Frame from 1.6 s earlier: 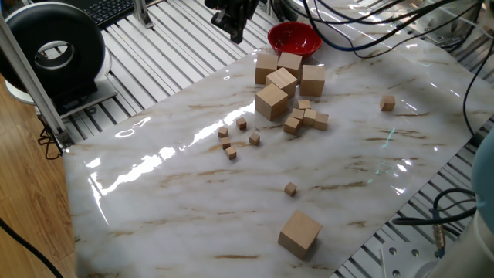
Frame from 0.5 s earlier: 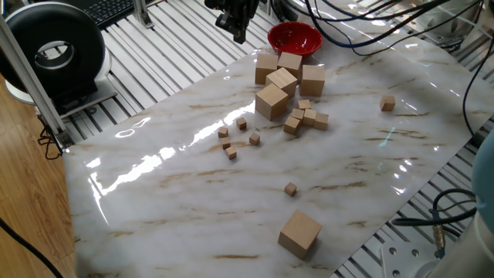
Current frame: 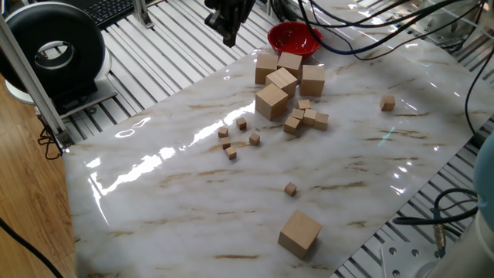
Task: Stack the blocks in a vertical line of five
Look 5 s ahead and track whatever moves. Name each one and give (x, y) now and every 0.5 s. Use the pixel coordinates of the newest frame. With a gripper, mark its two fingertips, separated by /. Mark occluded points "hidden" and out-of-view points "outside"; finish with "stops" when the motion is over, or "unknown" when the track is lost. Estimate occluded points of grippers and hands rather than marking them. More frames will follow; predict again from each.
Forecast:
gripper: (227, 46)/(228, 46) (225, 46)/(225, 46) (222, 47)/(223, 47) (228, 46)/(228, 45) (228, 45)/(229, 44) (227, 62)/(228, 61) (224, 89)/(224, 89) (221, 105)/(222, 104) (225, 117)/(235, 108) (222, 124)/(238, 110) (227, 123)/(240, 107)

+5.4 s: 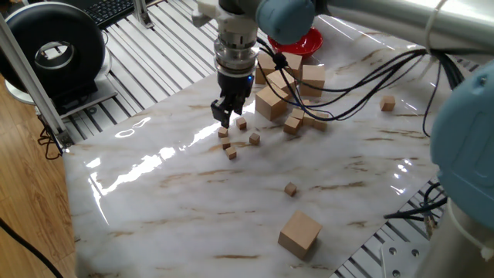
small wooden cube: (255, 139) (255, 139) (255, 139) (255, 139) (258, 138) (260, 136) (260, 136) (260, 135) (258, 132) (257, 129) (252, 124)
gripper: (224, 127)/(236, 114) (232, 131)/(243, 121) (244, 135)/(253, 124) (244, 143)/(252, 134) (254, 141)/(261, 131) (257, 140)/(264, 129) (257, 139)/(261, 133) (255, 138)/(259, 133) (253, 136)/(257, 131) (254, 132)/(257, 127) (248, 125)/(251, 120)

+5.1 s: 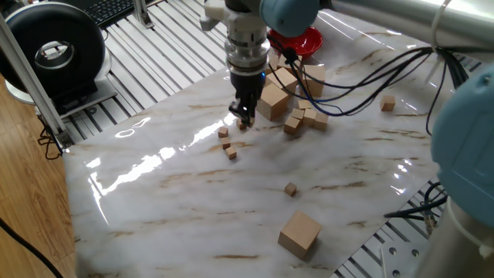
small wooden cube: (250, 122) (240, 114) (237, 104) (234, 105) (236, 107) (239, 111) (240, 116) stops
gripper: (246, 123)/(249, 118) (235, 114)/(238, 111) (235, 104)/(235, 104) (232, 104)/(233, 104) (233, 106)/(234, 106) (236, 111)/(237, 111) (238, 114)/(238, 114) (239, 115)/(240, 115) stops

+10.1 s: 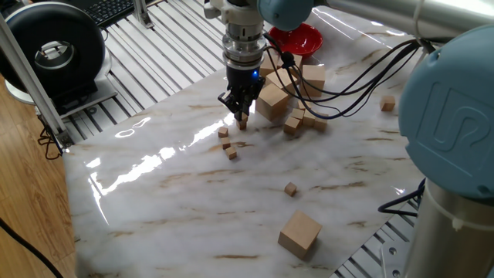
gripper: (237, 119)/(243, 116) (236, 120)/(244, 116) (237, 121)/(244, 116) (238, 120)/(245, 115) (237, 120)/(245, 114) (236, 121)/(244, 114) (236, 120)/(245, 114) (236, 120)/(246, 113) (236, 121)/(248, 112) (240, 123)/(252, 113) (242, 121)/(254, 111)

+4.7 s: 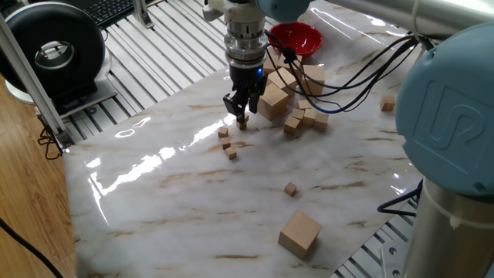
gripper: (241, 122)/(252, 113) (242, 120)/(254, 110) (243, 117)/(255, 106) (236, 114)/(247, 105) (221, 117)/(232, 108) (215, 122)/(224, 113) (214, 128)/(223, 118) (215, 131)/(223, 122) (221, 133)/(228, 123) stops

